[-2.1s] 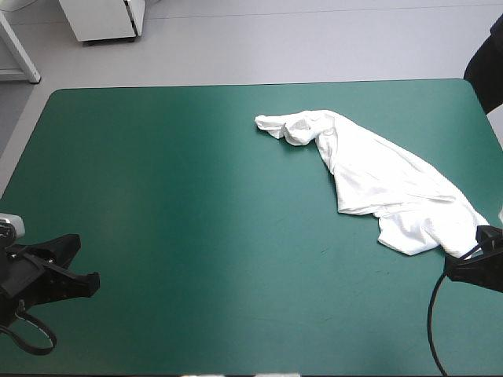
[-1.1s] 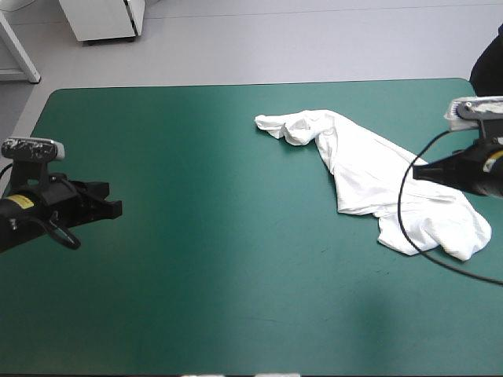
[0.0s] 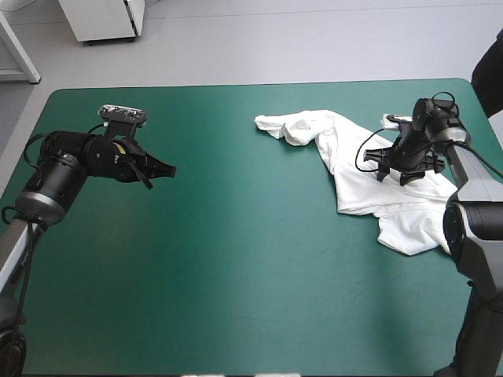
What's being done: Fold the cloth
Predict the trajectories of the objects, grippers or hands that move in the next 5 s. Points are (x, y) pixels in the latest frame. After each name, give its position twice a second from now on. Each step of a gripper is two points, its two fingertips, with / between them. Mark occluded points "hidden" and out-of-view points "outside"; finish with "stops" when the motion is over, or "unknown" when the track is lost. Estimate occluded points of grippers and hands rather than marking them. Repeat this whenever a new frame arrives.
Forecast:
white cloth: (384, 177) (360, 179) (312, 199) (278, 237) (265, 256) stops
left gripper: (149, 167)/(145, 176) (149, 165)/(145, 174) (149, 164)/(145, 174) (149, 163)/(145, 172) (149, 162)/(145, 171) (154, 160)/(147, 173) (180, 160)/(167, 178) (214, 168)/(196, 184) (222, 175)/(202, 185) (220, 181)/(211, 186) (219, 184)/(215, 186)
right gripper: (379, 181)/(403, 185) (356, 185)/(367, 187) (295, 215)/(301, 217) (254, 266)/(260, 267) (238, 287)/(253, 280) (268, 262)/(294, 249) (318, 259)/(340, 248) (345, 292)/(358, 276) (353, 292)/(367, 275) (358, 295)/(372, 278) (360, 308)/(370, 292)

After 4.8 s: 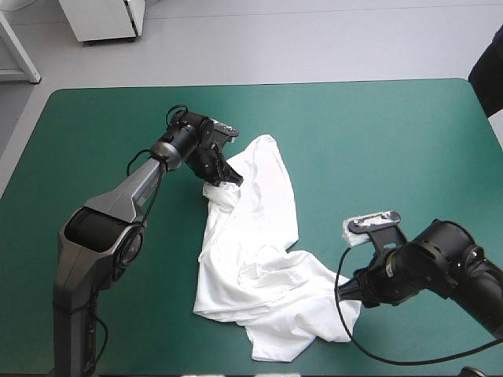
white cloth: (266, 256) (266, 256) (268, 242) (270, 222) (270, 172) (266, 131) (235, 166) (267, 230) (268, 224) (268, 219) (268, 218)
left gripper: (219, 184)/(215, 186) (219, 184)/(215, 186) (216, 163)/(211, 166) (203, 135)/(199, 138) (138, 71)/(136, 79) (82, 15)/(82, 27) (151, 73)/(150, 83) (187, 166)/(184, 174) (197, 166)/(193, 171) (208, 166)/(202, 168) (191, 171)/(180, 178)
right gripper: (365, 306)/(376, 289) (348, 311)/(358, 297) (354, 277)/(361, 268) (369, 232)/(373, 226) (433, 136)/(436, 127) (479, 55)/(481, 44) (368, 143)/(369, 134) (366, 179)/(369, 172) (363, 178)/(368, 175) (359, 178)/(366, 179) (364, 172)/(380, 173)

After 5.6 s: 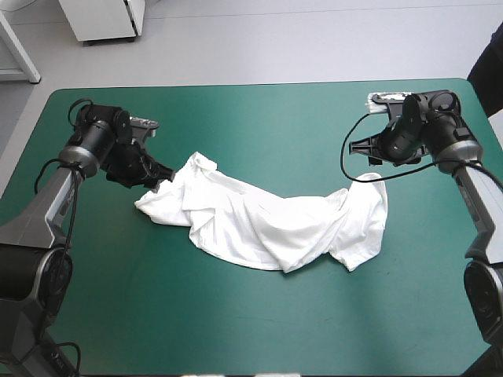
white cloth: (268, 218) (268, 218) (268, 218) (268, 218) (268, 218) (269, 216) (272, 190) (280, 131) (283, 148) (280, 159) (281, 215)
left gripper: (170, 177)/(152, 191) (152, 197)/(145, 209) (152, 206)/(149, 212) (152, 206)/(149, 212) (151, 205)/(148, 211) (149, 191)/(146, 197) (142, 130)/(139, 137) (114, 60)/(113, 69) (88, 49)/(88, 60) (104, 110)/(104, 120) (144, 160)/(142, 167)
right gripper: (371, 164)/(398, 165) (371, 165)/(398, 165) (374, 173)/(399, 173) (378, 209)/(401, 210) (377, 210)/(394, 210) (385, 205)/(390, 206) (401, 169)/(406, 169) (438, 100)/(441, 92) (464, 76)/(467, 65) (443, 114)/(446, 105) (401, 157)/(406, 156)

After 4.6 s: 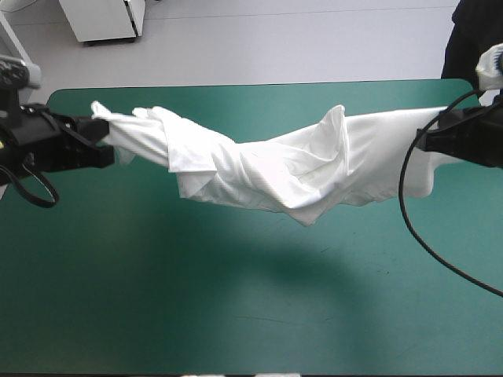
white cloth: (279, 161) (282, 227) (274, 228) stops
left gripper: (107, 122)/(107, 131) (153, 169)/(150, 175) (174, 170)/(167, 175) (181, 168)/(161, 171) (172, 185)/(154, 193) (157, 210)/(148, 227) (162, 220)/(152, 234) (158, 230)/(153, 236) stops
right gripper: (439, 122)/(442, 112) (392, 166)/(397, 166) (369, 177)/(377, 177) (367, 176)/(388, 177) (373, 172)/(399, 173) (380, 167)/(408, 169) (382, 169)/(410, 170) (382, 170)/(410, 171) (373, 209)/(402, 211) (364, 251)/(393, 254) (349, 262)/(375, 264)

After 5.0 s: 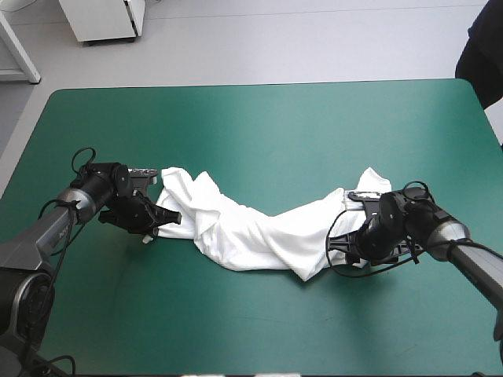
white cloth: (274, 228) (274, 228) (273, 226) (280, 210) (294, 145) (294, 146) (296, 193) (296, 219) stops
left gripper: (157, 231)/(153, 236) (157, 231)/(153, 236) (156, 223)/(152, 228) (145, 172)/(142, 178) (82, 46)/(81, 48) (82, 43)/(80, 45) (127, 111)/(125, 117) (158, 152)/(153, 158) (170, 155)/(159, 158) (182, 159)/(165, 159) (185, 158)/(165, 156)
right gripper: (348, 262)/(374, 265) (355, 263)/(368, 265) (365, 256)/(370, 257) (380, 191)/(384, 189) (453, 60)/(458, 50) (456, 58)/(461, 48) (406, 119)/(411, 114) (376, 154)/(385, 151) (374, 153)/(391, 153) (372, 153)/(396, 155) (374, 152)/(402, 156)

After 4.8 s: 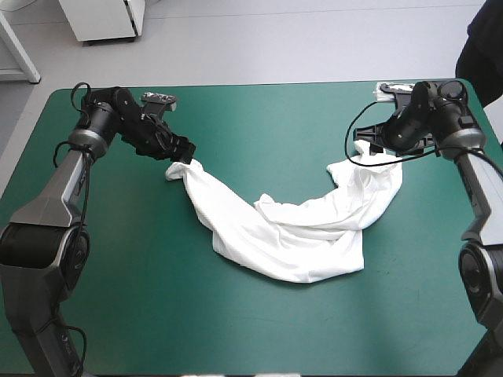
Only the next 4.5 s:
white cloth: (296, 219) (296, 219) (296, 219) (296, 219) (296, 219) (296, 219) (296, 219) (296, 219) (296, 191) (296, 156)
left gripper: (189, 161)/(168, 159) (179, 154)/(160, 153) (184, 170)/(167, 168) (181, 174)/(176, 177) (181, 174)/(176, 177) (181, 174)/(176, 177) (181, 174)/(176, 177) (180, 166)/(175, 170) (149, 116)/(146, 122) (109, 54)/(110, 63)
right gripper: (371, 152)/(399, 156) (378, 152)/(405, 156) (376, 153)/(403, 156) (373, 154)/(400, 157) (363, 202)/(389, 203) (352, 250)/(378, 250) (351, 268)/(363, 267) (353, 264)/(359, 264) (379, 191)/(383, 187) (412, 99)/(415, 89)

